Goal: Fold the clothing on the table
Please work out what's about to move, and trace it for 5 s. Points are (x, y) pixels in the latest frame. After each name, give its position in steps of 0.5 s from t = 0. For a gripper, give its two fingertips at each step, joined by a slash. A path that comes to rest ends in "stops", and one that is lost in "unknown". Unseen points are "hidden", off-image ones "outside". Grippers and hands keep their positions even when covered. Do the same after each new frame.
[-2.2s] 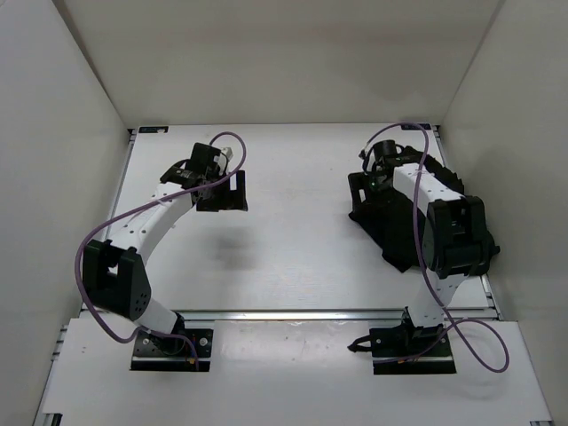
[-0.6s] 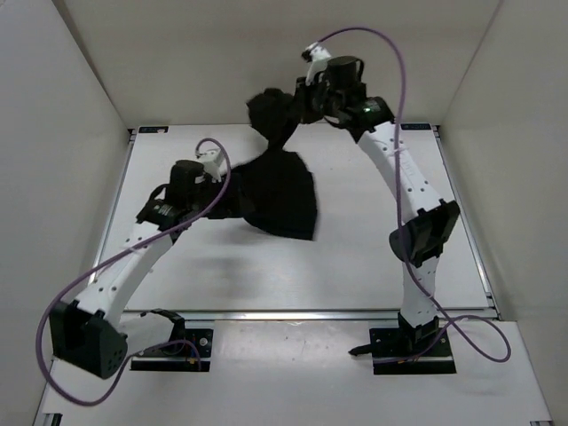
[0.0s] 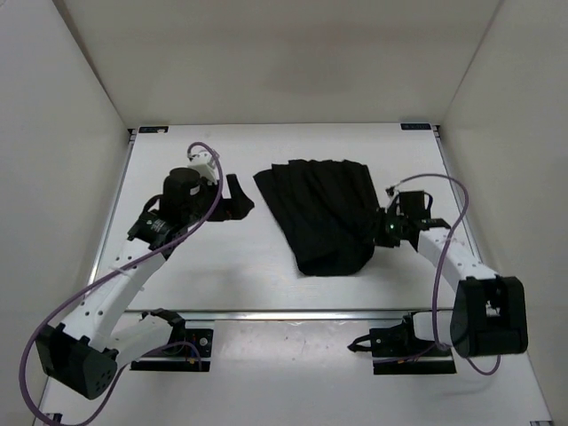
black pleated skirt: (323, 211) (324, 215) (326, 218) (325, 219) (314, 223) (304, 229) (299, 231) (295, 233) (295, 233) (296, 231) (298, 228)
robot's left gripper: (228, 201)/(256, 200) (264, 245)/(291, 250) (272, 259)/(282, 261) (266, 255)/(266, 255) (258, 263)/(258, 263) (251, 269)/(251, 269) (240, 266)/(240, 266) (220, 214)/(240, 211) (256, 217)/(256, 217) (252, 210)/(252, 210) (240, 214)/(256, 212)
robot's right gripper: (363, 241)/(363, 241) (356, 252)/(356, 252) (360, 258)/(360, 258) (367, 257)/(367, 257) (356, 256)/(373, 262) (355, 225)/(362, 227) (367, 263)/(367, 263) (346, 197)/(346, 197) (320, 207)/(320, 207) (336, 206)/(336, 206) (342, 194)/(348, 195)

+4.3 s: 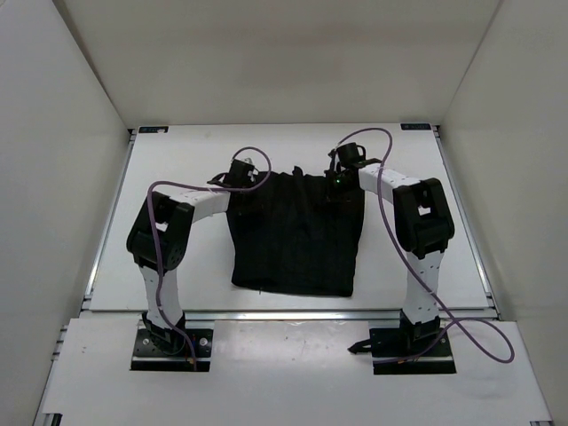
black pleated skirt: (295, 233) (297, 229) (300, 226) (298, 227) (298, 228) (299, 211) (299, 156) (297, 135) (289, 204) (294, 223) (291, 134)
robot's left gripper: (257, 211)/(257, 211) (248, 212)/(248, 212) (234, 203)/(259, 200) (229, 266)/(251, 261) (234, 275)/(252, 270) (245, 273)/(245, 273) (249, 206)/(249, 206) (245, 103)/(246, 103) (230, 139)/(231, 139) (241, 195)/(241, 195) (242, 90)/(243, 90)
robot's right gripper: (325, 207)/(325, 207) (345, 205)/(345, 205) (343, 199)/(357, 200) (342, 269)/(356, 274) (344, 286)/(355, 290) (349, 289)/(349, 289) (356, 205)/(356, 205) (367, 103)/(367, 103) (377, 150)/(377, 150) (347, 191)/(347, 191) (371, 86)/(371, 86)

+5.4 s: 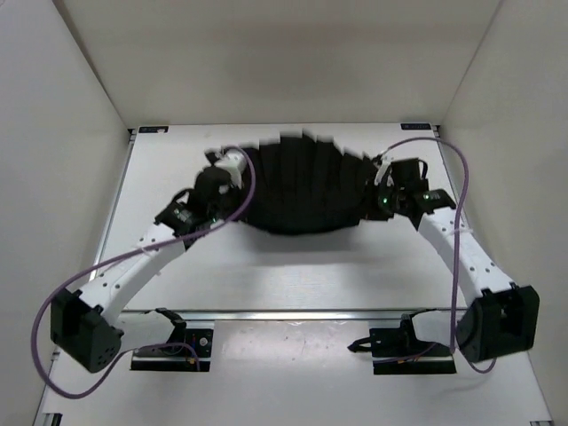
black pleated skirt: (300, 184) (285, 249) (306, 147) (300, 164) (288, 237) (285, 249) (285, 243) (285, 241) (284, 241) stops
robot's left gripper: (248, 203)/(249, 203) (235, 211)/(235, 211) (250, 112)/(251, 112) (249, 192)/(250, 192) (234, 226)/(235, 226) (228, 232)/(240, 229) (235, 204)/(237, 204) (248, 245)/(248, 245) (239, 237)/(239, 237) (243, 210)/(254, 208) (238, 229)/(238, 229)
robot's right gripper: (354, 216)/(354, 216) (344, 213)/(344, 213) (362, 101)/(362, 101) (359, 199)/(359, 199) (346, 235)/(346, 235) (344, 224)/(348, 226) (351, 213)/(351, 213) (329, 241)/(329, 241) (348, 240)/(348, 240) (350, 196)/(362, 200) (349, 247)/(366, 253)

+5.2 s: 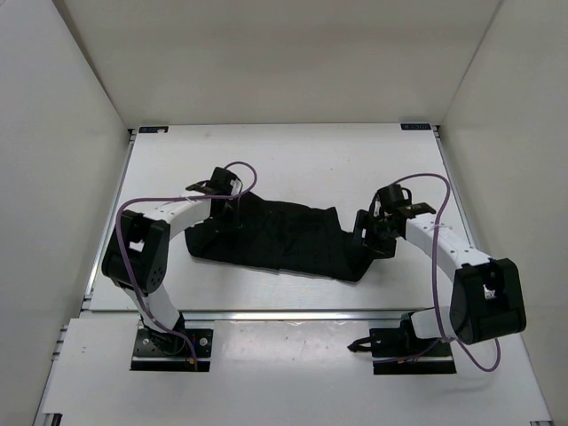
black pleated skirt: (280, 238) (278, 237) (290, 227) (297, 218) (285, 224) (277, 228) (272, 229) stops
robot's left gripper: (236, 234)/(236, 234) (236, 240)/(236, 240) (246, 237)/(246, 237) (273, 233)/(273, 233) (279, 235)/(279, 235) (278, 236)/(278, 236) (270, 234)/(270, 234) (248, 200)/(252, 194) (254, 193)/(254, 193) (252, 254)/(252, 254) (222, 192)/(248, 186)
robot's right gripper: (349, 251)/(367, 257) (343, 267)/(360, 272) (357, 256)/(357, 256) (361, 195)/(361, 195) (287, 215)/(287, 215) (253, 235)/(253, 235) (259, 250)/(266, 247) (286, 215)/(287, 215) (291, 231)/(291, 231) (300, 228)/(300, 228) (314, 187)/(326, 186)

